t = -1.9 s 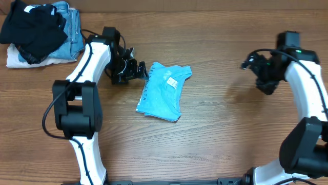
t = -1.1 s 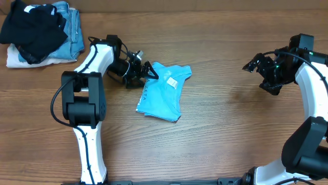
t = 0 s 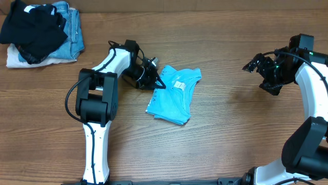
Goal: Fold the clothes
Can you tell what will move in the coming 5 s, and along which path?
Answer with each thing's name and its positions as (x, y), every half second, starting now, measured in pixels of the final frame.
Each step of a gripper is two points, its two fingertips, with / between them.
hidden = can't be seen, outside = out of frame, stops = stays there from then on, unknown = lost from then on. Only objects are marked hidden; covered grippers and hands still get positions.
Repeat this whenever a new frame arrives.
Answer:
light blue folded T-shirt: (173, 95) (159, 66) (134, 52) (106, 39) (77, 27) (58, 24) (47, 25) (35, 27) (30, 28) stops
robot's left gripper: (163, 88)/(165, 87) (148, 62)/(150, 61) (124, 49)/(126, 49) (85, 27)/(87, 27) (62, 13)/(64, 12) (26, 20)/(28, 19) (5, 21)/(6, 20) (13, 40)/(23, 31) outside/(6, 10) (5, 1)/(5, 1) (50, 23)/(50, 23)
robot's right gripper: (243, 69)/(260, 85) (243, 71)/(259, 87) (242, 75)/(258, 91) (241, 78)/(258, 95) (241, 78)/(258, 95) (241, 79)/(258, 95) (241, 79)/(258, 96) (241, 80)/(258, 97) stops

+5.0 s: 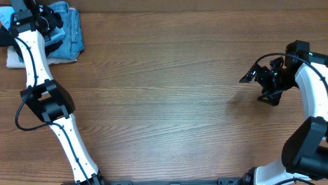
robot's left gripper: (50, 23)/(50, 23) outside (11, 9)/(12, 9) (14, 30)/(20, 26) outside outside (22, 53)/(59, 47) (74, 135)/(113, 142) (100, 128)/(129, 144) (74, 121)/(109, 125) (22, 134)/(60, 115)
robot's right gripper: (240, 82)/(257, 98) (240, 82)/(257, 98) (240, 82)/(257, 98) (241, 84)/(259, 100) (242, 81)/(259, 98) (251, 87)/(272, 104) (253, 124)/(278, 134) (251, 132)/(275, 141) (254, 128)/(278, 138) (270, 106)/(292, 115) (301, 103)/(325, 125)

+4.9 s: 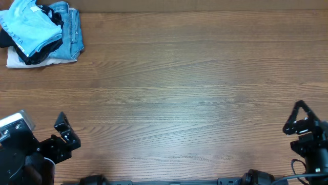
robot's left gripper: (24, 131)/(62, 114) (22, 139)/(60, 120) (23, 140)/(61, 121) (23, 140)/(61, 121) (23, 141)/(61, 122) (23, 141)/(61, 122) (23, 141)/(61, 122) (23, 141)/(61, 122) (23, 141)/(61, 122) (23, 141)/(61, 122) (32, 143)/(68, 125)
robot's right gripper: (299, 101)/(322, 121) (305, 104)/outside (305, 104)/outside (305, 105)/outside (286, 101)/(309, 120) (245, 100)/(271, 101) (235, 102)/(260, 99) (232, 105)/(256, 102) stops

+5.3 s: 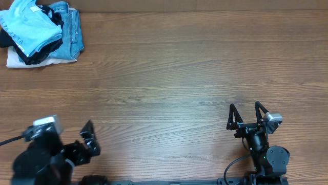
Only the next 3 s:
robot's left gripper: (57, 130)/(91, 120) (91, 112)/(120, 115) (93, 105)/(120, 108) (84, 110)/(112, 108) stops

